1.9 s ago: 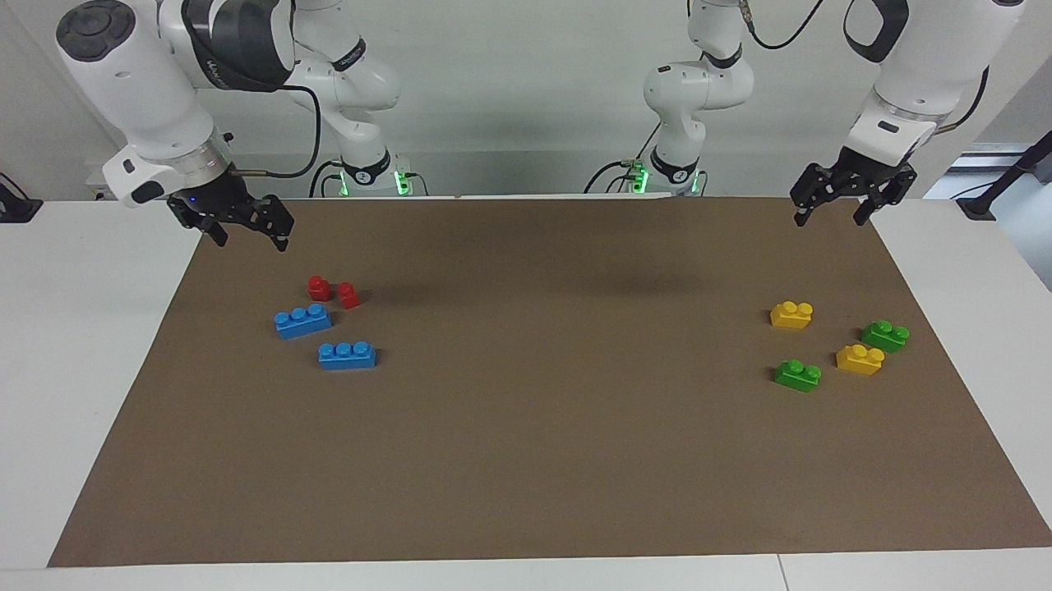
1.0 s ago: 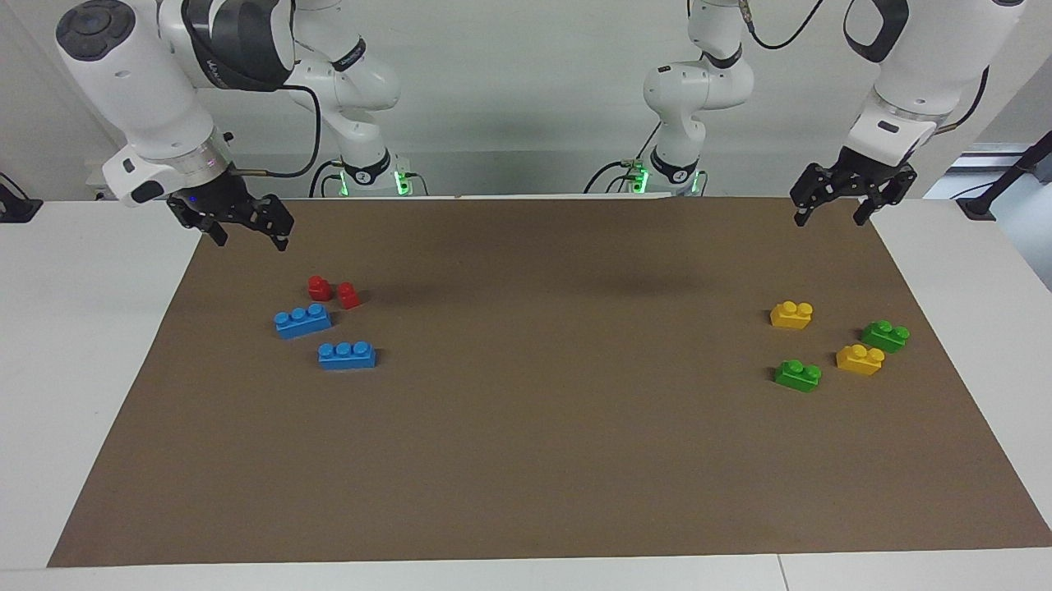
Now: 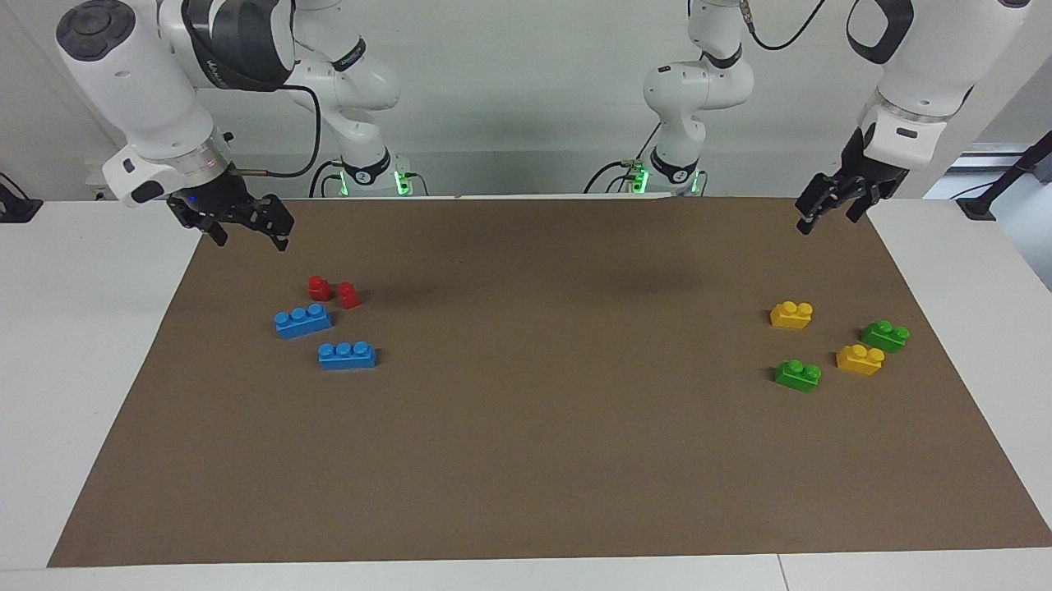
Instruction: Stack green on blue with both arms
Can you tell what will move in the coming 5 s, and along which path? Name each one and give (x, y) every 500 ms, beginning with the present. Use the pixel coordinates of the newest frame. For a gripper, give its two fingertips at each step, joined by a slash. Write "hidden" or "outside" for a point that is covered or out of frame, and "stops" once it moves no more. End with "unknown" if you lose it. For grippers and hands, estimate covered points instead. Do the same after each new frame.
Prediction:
green two-stud brick: (797, 376) (797, 376) (797, 376) (797, 376) (797, 376) (797, 376) (797, 376) (797, 376) (797, 376) (802, 379) (788, 339)
robot's left gripper: (807, 230)/(851, 217) (819, 264)/(838, 236) (826, 306)/(829, 271) (819, 340)/(822, 302) (826, 363)/(828, 324) (830, 382)/(826, 342) (828, 395)/(821, 355) (817, 395)/(809, 356) (813, 391)/(808, 371) (818, 389)/(813, 375) (806, 352)/(803, 337)
robot's right gripper: (226, 242)/(282, 246) (226, 242)/(282, 246) (226, 242)/(282, 246) (225, 242)/(281, 246) (221, 252)/(274, 262) (245, 275)/(274, 302) (279, 316)/(283, 353) (309, 331)/(304, 373) (315, 336)/(311, 378) (331, 338)/(325, 380) (334, 344)/(327, 381)

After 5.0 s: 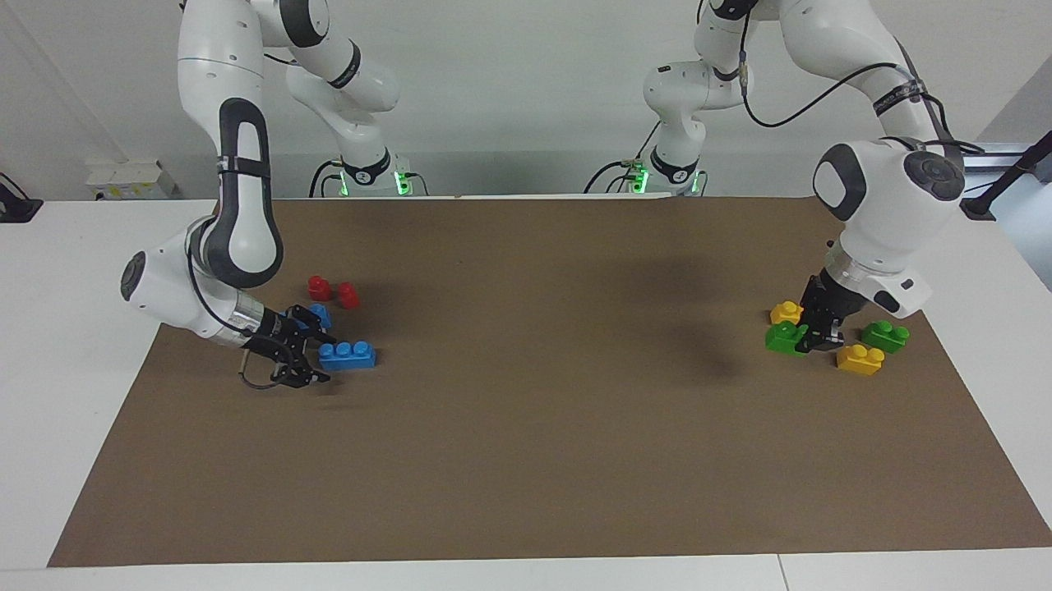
green two-stud brick: (787, 338) (766, 313) (753, 297) (750, 296) (692, 292) (630, 287) (592, 300) (566, 318) (557, 329) (547, 327) (548, 331)
blue three-stud brick: (347, 355) (342, 361) (369, 358) (462, 339) (528, 337) (540, 343) stops
robot's left gripper: (805, 351)/(803, 336) (770, 314)/(768, 299) (770, 307)/(768, 293) (769, 307)/(766, 292) (715, 302)/(710, 287) (645, 293)/(640, 279) (603, 308)/(599, 294) (580, 326)/(576, 313) (569, 338)/(565, 325) stops
robot's right gripper: (334, 344)/(328, 380) (325, 357)/(322, 372) (328, 360)/(324, 377) (443, 335)/(444, 351) (511, 331)/(510, 346) (519, 337)/(518, 352) stops

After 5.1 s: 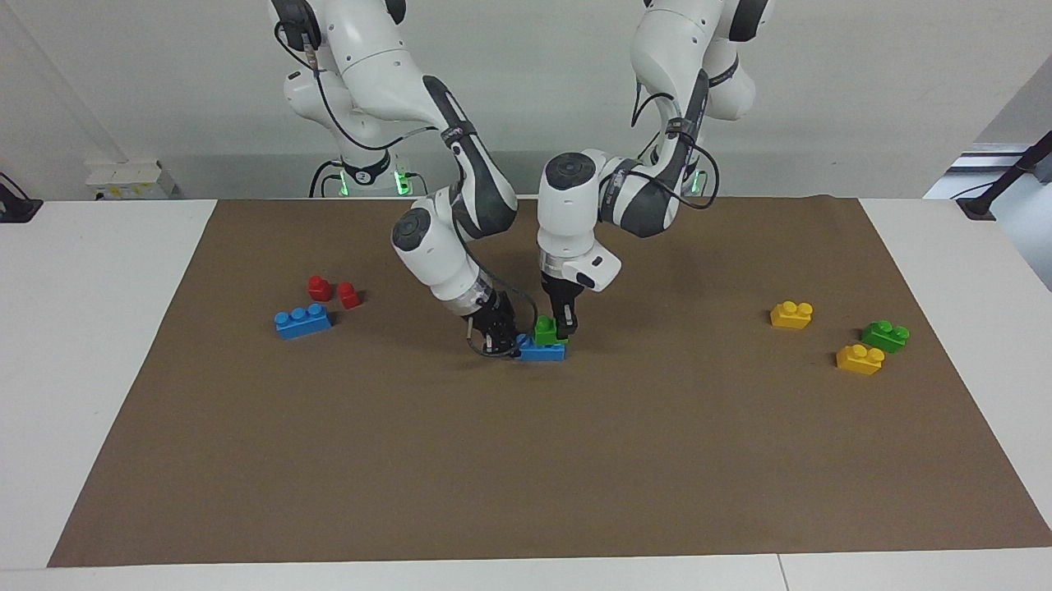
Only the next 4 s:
robot's left gripper: (562, 339)/(558, 327) (560, 345)/(557, 332) (569, 356)/(562, 324) (625, 350)/(619, 314) (693, 359)/(698, 322) (735, 352)/(764, 322) (779, 322)/(827, 306) (797, 278)/(857, 275) (812, 257)/(871, 254)
robot's right gripper: (519, 342)/(518, 356) (519, 342)/(518, 356) (518, 342)/(517, 357) (502, 338)/(495, 377) (427, 365)/(433, 399) (306, 373)/(335, 396) (238, 320)/(285, 330) (222, 253)/(276, 259) (228, 247)/(284, 251)

